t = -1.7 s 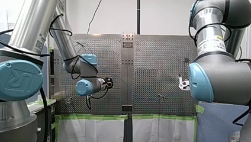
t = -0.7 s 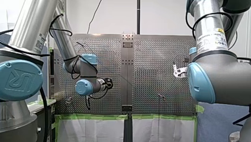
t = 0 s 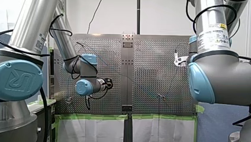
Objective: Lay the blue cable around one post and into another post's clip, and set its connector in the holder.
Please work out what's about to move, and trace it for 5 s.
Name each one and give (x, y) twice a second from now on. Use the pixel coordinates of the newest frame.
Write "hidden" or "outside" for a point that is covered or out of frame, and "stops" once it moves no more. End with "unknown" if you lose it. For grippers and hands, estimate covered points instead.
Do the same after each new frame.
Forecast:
robot's right gripper: (185, 62) (189, 60) (190, 60) (191, 61) (191, 61) (191, 60) (188, 60) stops

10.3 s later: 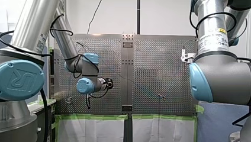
robot's left gripper: (112, 83) (112, 83) (112, 83) (111, 84) (111, 84) (111, 84) (111, 84) (108, 84) (102, 83) (98, 83) (97, 84)
robot's right gripper: (189, 60) (190, 60) (194, 60) (197, 62) (197, 64) (190, 70) (182, 72) (174, 72) (164, 75) (154, 79) (142, 79)

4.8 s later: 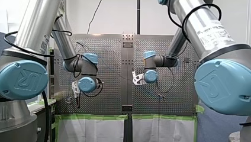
robot's left gripper: (97, 84) (95, 84) (95, 83) (92, 84) (91, 85) (93, 85) stops
robot's right gripper: (147, 79) (136, 80) (128, 84) (121, 85) (128, 89) (129, 88) (127, 89) stops

